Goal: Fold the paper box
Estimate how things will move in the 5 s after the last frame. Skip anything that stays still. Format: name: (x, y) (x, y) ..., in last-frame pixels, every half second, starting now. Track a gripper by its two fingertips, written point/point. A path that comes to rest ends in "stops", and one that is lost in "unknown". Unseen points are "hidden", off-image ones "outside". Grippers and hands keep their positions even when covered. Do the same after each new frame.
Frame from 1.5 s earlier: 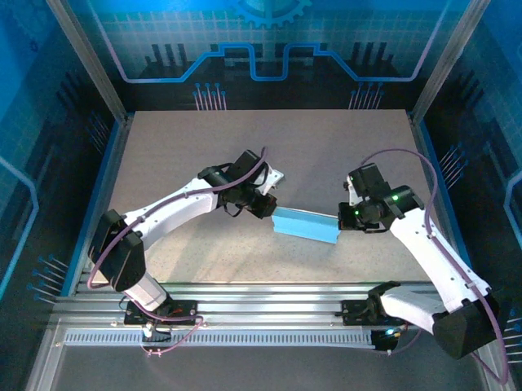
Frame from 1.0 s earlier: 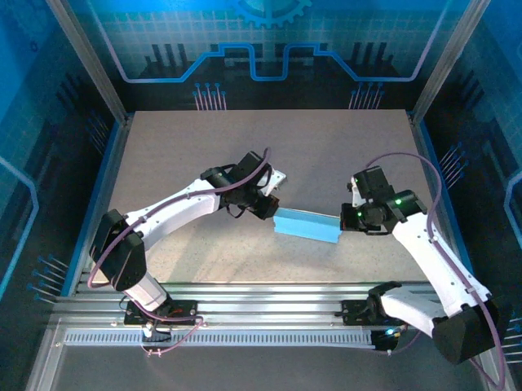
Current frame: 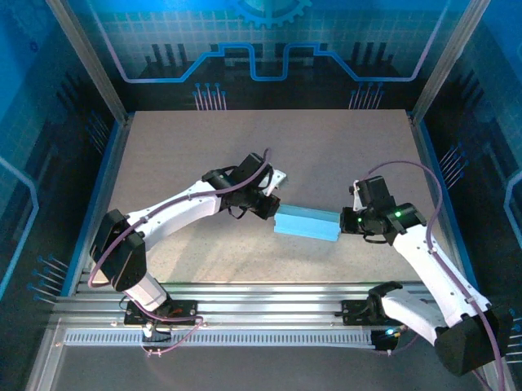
robot's right gripper: (343, 221)/(346, 221) (340, 221)/(350, 222) (334, 216)/(351, 218) stops

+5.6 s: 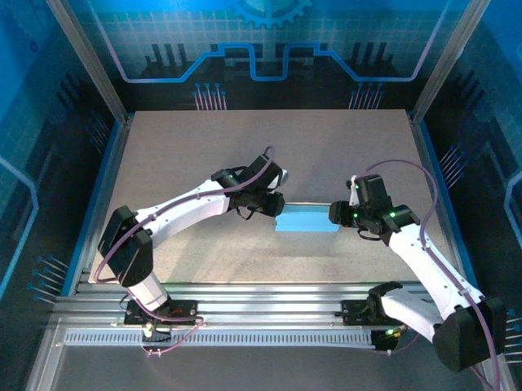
robot's left gripper: (275, 206)/(279, 208) (276, 205)/(276, 205) (276, 206)/(277, 206) (276, 207)/(276, 207) (278, 208)/(278, 209) (280, 209)/(280, 209) (280, 209)/(280, 209) (280, 209)/(281, 210) (280, 210)/(285, 211) (290, 211)/(292, 211) (288, 217)/(289, 217)
robot's right gripper: (333, 212)/(345, 213) (333, 211)/(344, 213) (333, 211)/(344, 212) (333, 211)/(345, 213) (334, 212)/(354, 213) (331, 203)/(344, 203) (327, 204)/(337, 205) (328, 206)/(334, 207) (328, 208)/(333, 209) stops

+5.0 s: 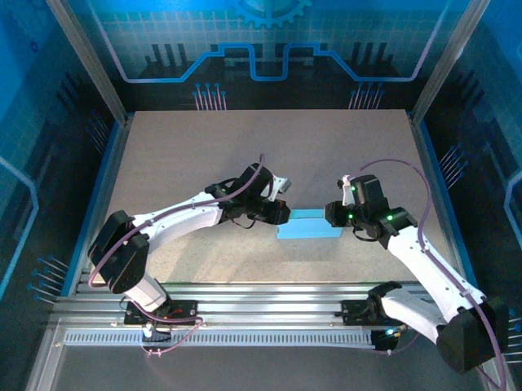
light blue paper box: (310, 223) (311, 223) (312, 223) (312, 223) (311, 223) (303, 224) (295, 224) (286, 224) (276, 219) stops
robot's left gripper: (288, 217)/(289, 217) (288, 217)/(290, 218) (289, 206)/(297, 209) (250, 200)/(258, 202) (239, 203)/(247, 205) (238, 206)/(247, 208) (237, 207)/(245, 209) (223, 201)/(245, 207) (206, 205)/(230, 215) (204, 211)/(227, 221) (212, 209)/(235, 217)
robot's right gripper: (327, 211)/(331, 211) (327, 207)/(335, 207) (305, 209)/(327, 198) (293, 221)/(313, 201) (287, 227)/(300, 210) (281, 223)/(290, 212) (275, 209)/(281, 202) (267, 196)/(273, 194) (256, 192)/(261, 190) (253, 189)/(259, 188) (256, 184)/(264, 184)

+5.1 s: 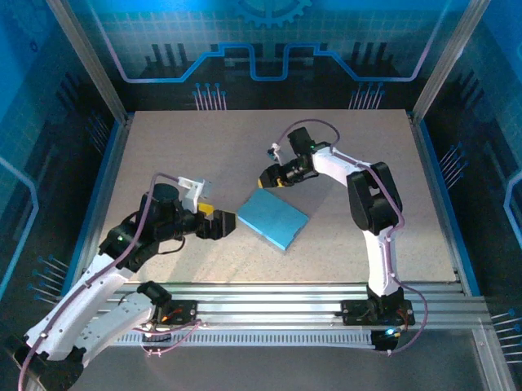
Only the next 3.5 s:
robot's left gripper: (213, 209)/(236, 216) (205, 201)/(231, 205) (177, 192)/(204, 188) (164, 191)/(191, 188) (169, 186)/(195, 185) stops
robot's right gripper: (260, 186)/(269, 186) (278, 179)/(298, 172) (296, 185)/(319, 176) (314, 191)/(341, 187) (325, 187)/(354, 184) (344, 191)/(373, 190) (339, 182)/(367, 179) (337, 184)/(364, 180)

